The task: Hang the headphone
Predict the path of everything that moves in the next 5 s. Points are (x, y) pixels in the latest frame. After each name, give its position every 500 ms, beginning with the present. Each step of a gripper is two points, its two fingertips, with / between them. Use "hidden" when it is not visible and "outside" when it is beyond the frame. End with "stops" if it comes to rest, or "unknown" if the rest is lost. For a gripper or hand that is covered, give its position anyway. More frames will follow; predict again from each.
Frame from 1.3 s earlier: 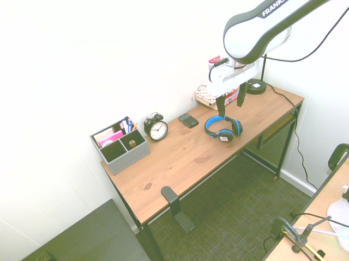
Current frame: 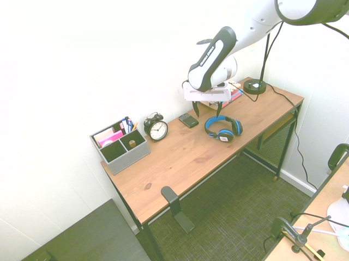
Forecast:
blue and black headphones: (224, 128) (225, 127) (223, 120) (221, 112) (219, 106) (216, 100) (208, 123) (199, 153) (189, 183) (199, 199) (204, 213)
robot gripper: (198, 117)/(217, 117) (198, 120)/(214, 120) (203, 120)/(213, 121) (204, 115)/(209, 115) (200, 107)/(204, 106) (196, 98)/(199, 97) (187, 125)/(190, 124) (176, 161)/(180, 160) (166, 197)/(169, 195) (176, 210)/(179, 207) (183, 222)/(186, 220)

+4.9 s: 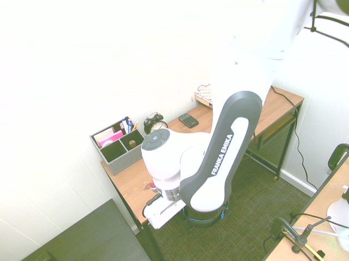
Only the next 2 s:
blue and black headphones: (206, 210) (200, 222) (199, 220) (188, 223) (180, 225)
robot gripper: (184, 219)/(187, 216) (179, 232)/(182, 230) (175, 232)/(181, 227) (167, 218)/(176, 210) (161, 207)/(172, 195)

